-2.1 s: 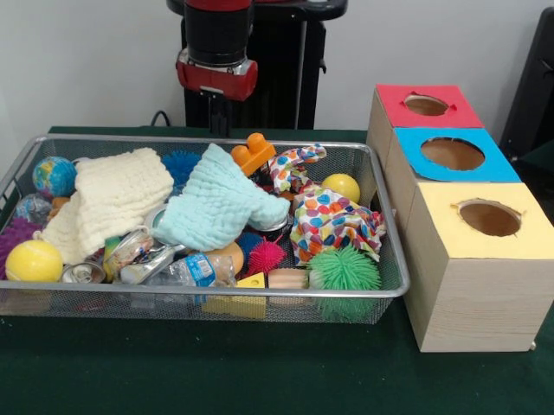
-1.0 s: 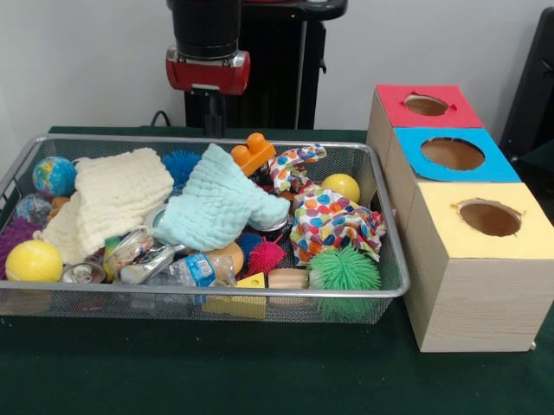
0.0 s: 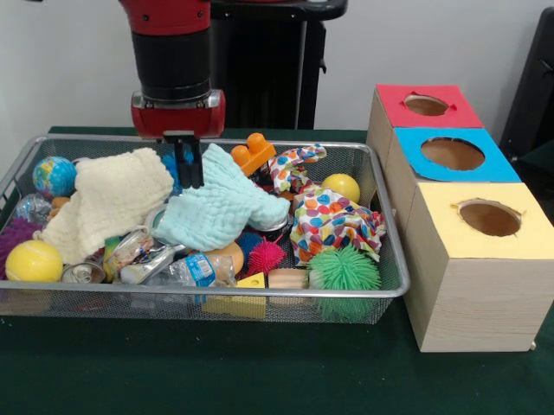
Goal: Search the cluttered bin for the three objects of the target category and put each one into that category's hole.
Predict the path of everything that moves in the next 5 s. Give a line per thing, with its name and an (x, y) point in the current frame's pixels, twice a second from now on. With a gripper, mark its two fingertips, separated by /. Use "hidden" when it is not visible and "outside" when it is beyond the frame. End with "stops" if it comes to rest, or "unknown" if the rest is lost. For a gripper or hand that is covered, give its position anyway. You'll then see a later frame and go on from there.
cream cloth: (108, 201) (107, 202) (104, 203) (77, 196) (39, 184) (28, 185) (31, 183) (34, 186) (42, 194) (39, 199) (42, 193)
crumpled polka-dot paper: hidden hidden hidden hidden (94, 172) (81, 172) (82, 179) (89, 183) (93, 191) (93, 193) (96, 183)
gripper: (188, 187)/(188, 187) (177, 196)/(177, 196) (154, 195)/(154, 195) (112, 188)/(112, 188) (60, 173)/(60, 173) (48, 166)/(48, 166) (79, 172)/(51, 169) (86, 176)/(58, 173) (104, 190)/(76, 188) (97, 204)/(84, 203) (84, 202)/(83, 202)

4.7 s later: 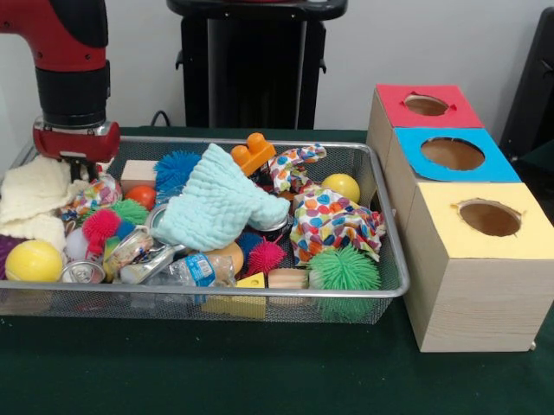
cream cloth: (37, 201) (45, 188) (71, 167) (125, 166) (169, 170) (190, 171) (188, 168) (167, 167) (153, 166) stops
crumpled polka-dot paper: (92, 192) (99, 178) (125, 147) (184, 146) (234, 161) (259, 172) (253, 169) (218, 153) (208, 142) (217, 140) (216, 140)
light blue cloth: (216, 204) (216, 204) (216, 204) (219, 208) (233, 219) (246, 228) (245, 226) (244, 221) stops
orange toy block: (241, 162) (241, 162) (241, 162) (241, 162) (256, 164) (271, 166) (266, 164) (259, 163) stops
gripper: (84, 203)/(83, 203) (85, 196)/(84, 196) (121, 145)/(120, 145) (185, 142)/(184, 142) (232, 170)/(231, 170) (259, 172)/(253, 172) (261, 170)/(233, 168) (227, 147)/(200, 142) (164, 100)/(141, 93) (180, 95)/(158, 89) (176, 103)/(150, 97)

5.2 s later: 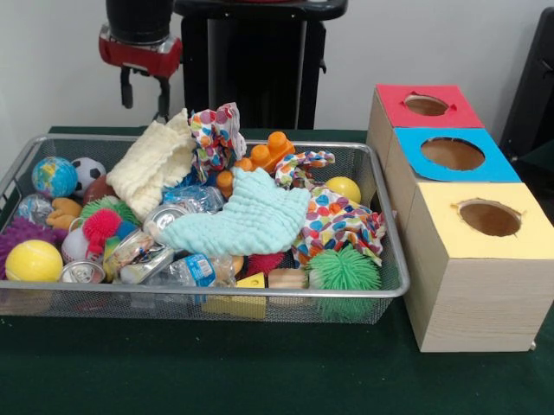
gripper: (155, 113)/(129, 107) (116, 130)/(89, 124) (99, 142)/(73, 136) (100, 166)/(75, 160) (98, 169)/(73, 163) (96, 168)/(70, 162) (70, 158)/(43, 151) (45, 141)/(18, 132) (56, 160)/(28, 151) (74, 199)/(46, 193) (85, 236)/(58, 231)

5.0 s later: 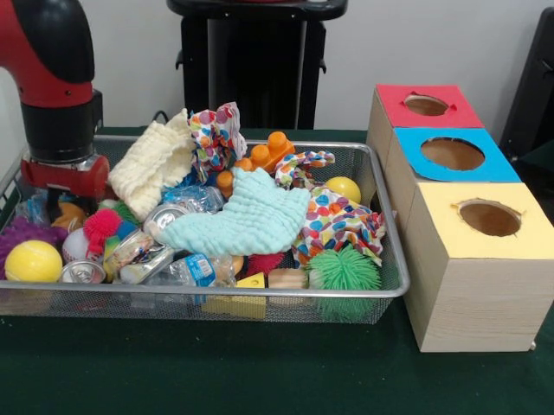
cream cloth: (151, 164) (151, 164) (151, 164) (151, 164) (151, 164) (151, 164) (153, 164) (160, 161) (173, 159) (183, 159) (196, 168)
crumpled polka-dot paper: (216, 140) (216, 140) (216, 140) (216, 140) (216, 140) (216, 140) (216, 140) (219, 140) (225, 137) (228, 137) (229, 137)
small brown plush animal: (69, 218) (69, 219) (68, 220) (66, 214) (61, 177) (70, 147) (124, 121) (204, 91) (258, 67) (289, 76) (305, 84)
green spiky ball with eyes: (112, 221) (112, 221) (110, 220) (110, 220) (110, 219) (110, 218) (112, 215) (120, 201) (152, 182) (212, 174) (299, 174)
globe ball: hidden hidden hidden hidden (55, 181) (56, 181) (56, 182) (57, 185) (60, 201) stops
gripper: (85, 236)/(58, 231) (83, 246)/(55, 241) (72, 244)/(64, 243) (71, 236)/(64, 235) (64, 190)/(56, 189) (63, 159)/(55, 157) (117, 143)/(109, 142) (203, 108)/(195, 107) (259, 81)/(252, 80) (287, 91)/(280, 89) (304, 98)/(297, 96)

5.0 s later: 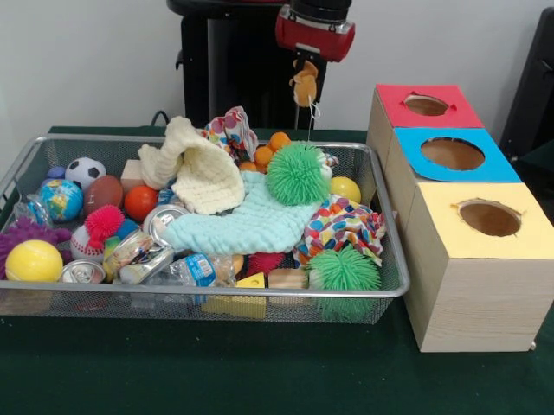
small brown plush animal: (305, 84) (310, 73) (248, 46) (191, 32) (178, 21) (222, 22) (288, 52) (323, 73) (355, 75) (376, 69) (383, 77)
gripper: (304, 98)/(297, 96) (307, 85)/(301, 83) (257, 62)/(251, 59) (179, 49)/(172, 46) (176, 37)/(169, 34) (223, 39)/(216, 36) (285, 64)/(277, 62) (323, 92)/(316, 90) (352, 88)/(346, 86) (378, 80)/(372, 77) (381, 93)/(375, 90)

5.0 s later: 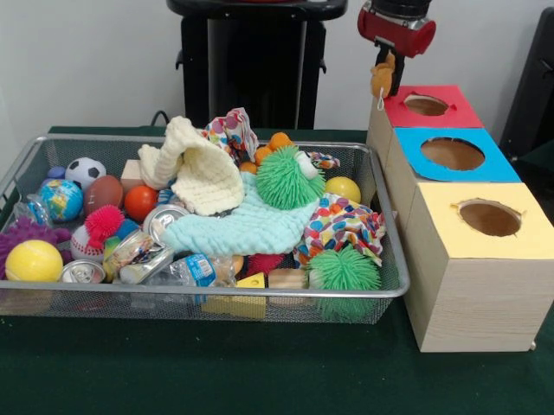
small brown plush animal: (383, 77) (385, 80) (403, 80) (412, 81) (411, 81) (411, 82) (412, 82) (414, 80) (417, 78) (427, 68) (438, 46)
gripper: (381, 89)/(376, 86) (382, 93)/(377, 90) (397, 92)/(393, 90) (408, 92)/(403, 90) (408, 95)/(403, 92) (408, 95)/(403, 92) (410, 95)/(404, 93) (414, 93)/(409, 91) (413, 94)/(408, 92) (417, 89)/(411, 87) (440, 62)/(434, 59)

